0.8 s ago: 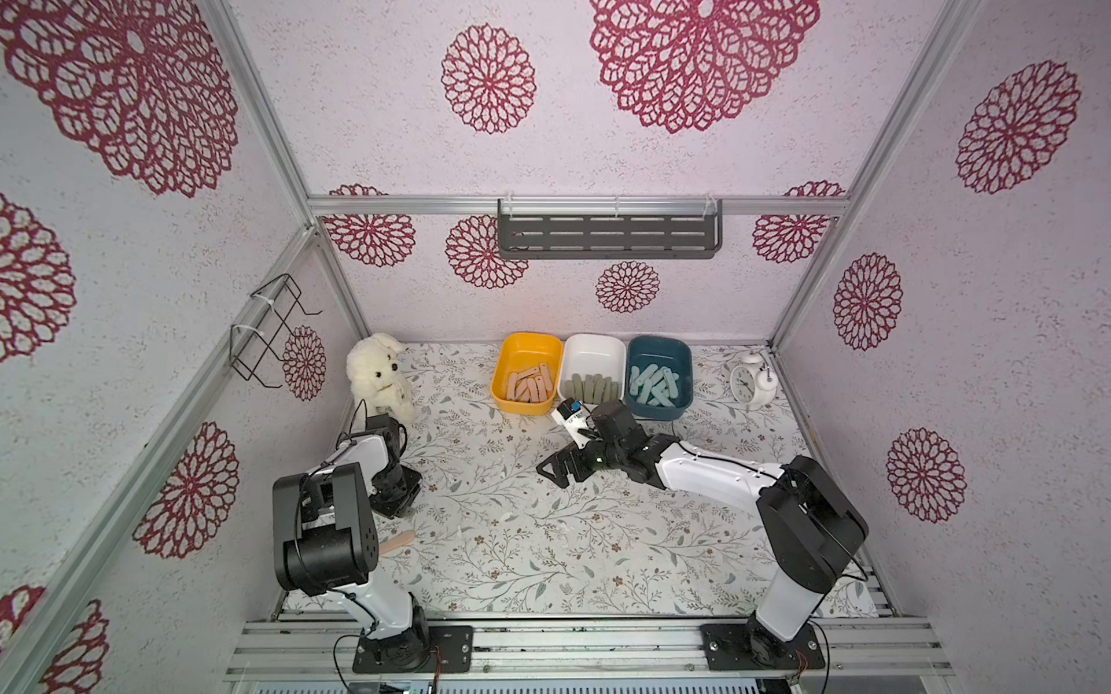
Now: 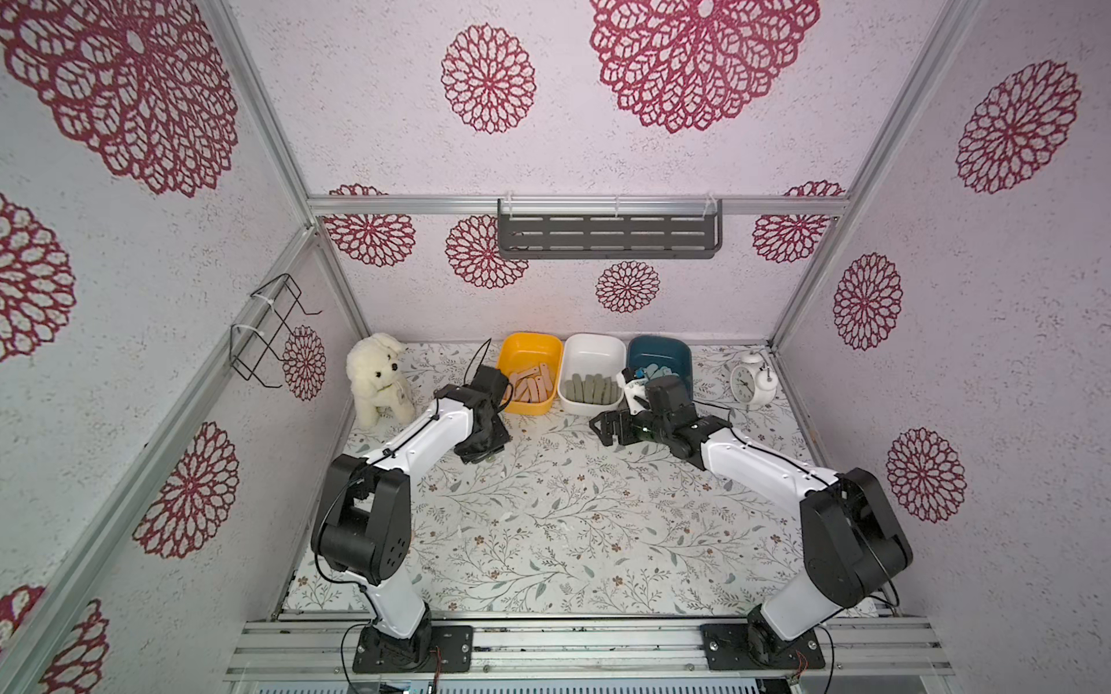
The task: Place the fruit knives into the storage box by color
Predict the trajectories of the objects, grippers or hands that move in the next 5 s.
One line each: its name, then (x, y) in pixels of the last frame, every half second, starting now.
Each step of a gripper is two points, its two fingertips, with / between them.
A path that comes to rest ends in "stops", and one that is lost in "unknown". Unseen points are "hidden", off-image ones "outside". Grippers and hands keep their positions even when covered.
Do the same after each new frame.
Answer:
pink fruit knife: hidden (391, 545) (391, 545) (391, 545) (391, 545) (393, 541) (398, 531) (421, 519) (469, 498) (484, 503) (484, 508)
robot's left gripper: (482, 457)/(491, 452) (566, 379)/(575, 378) (551, 378)/(589, 369) (432, 421)/(476, 399) (356, 543)/(390, 498) (341, 548)/(376, 502) (349, 543)/(382, 498) (369, 532)/(396, 487) (420, 534)/(447, 495) (445, 538)/(473, 501) (448, 542)/(478, 508)
robot's right gripper: (590, 424)/(625, 417) (622, 421)/(659, 421) (589, 438)/(624, 429) (467, 493)/(488, 469) (406, 532)/(423, 499) (392, 542)/(407, 501) (406, 525)/(413, 510) (428, 511)/(433, 502) (483, 493)/(489, 483) (494, 515)/(504, 502) (495, 537)/(504, 522)

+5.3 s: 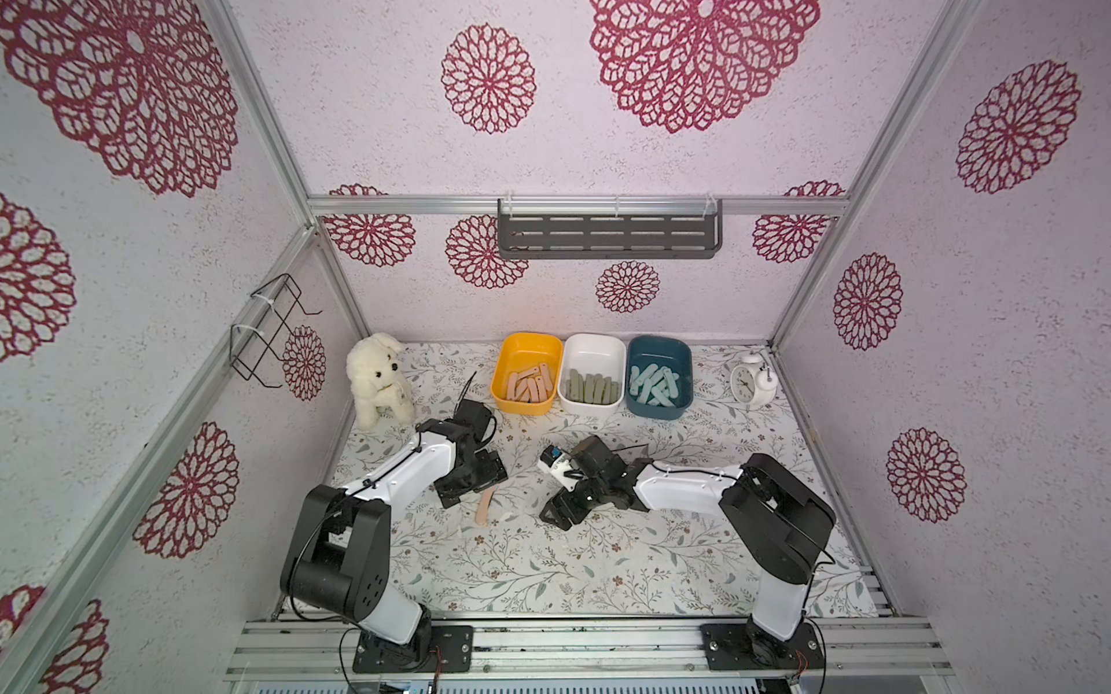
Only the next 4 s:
pink fruit knife: (484, 507) (483, 507) (484, 507) (490, 494) hidden (524, 392) stops
robot's left gripper: (459, 500)/(497, 482) (469, 513)/(489, 509) (478, 515)/(490, 513) (486, 493)/(496, 491) (522, 390)/(531, 390) (500, 388)/(538, 387) (438, 403)/(483, 401) (395, 434)/(437, 427) (390, 432)/(431, 424)
robot's right gripper: (540, 521)/(560, 500) (547, 513)/(571, 491) (547, 501)/(573, 479) (554, 489)/(582, 468) (573, 444)/(606, 430) (586, 434)/(621, 422) (665, 434)/(710, 426) (709, 447)/(756, 449) (707, 447)/(753, 447)

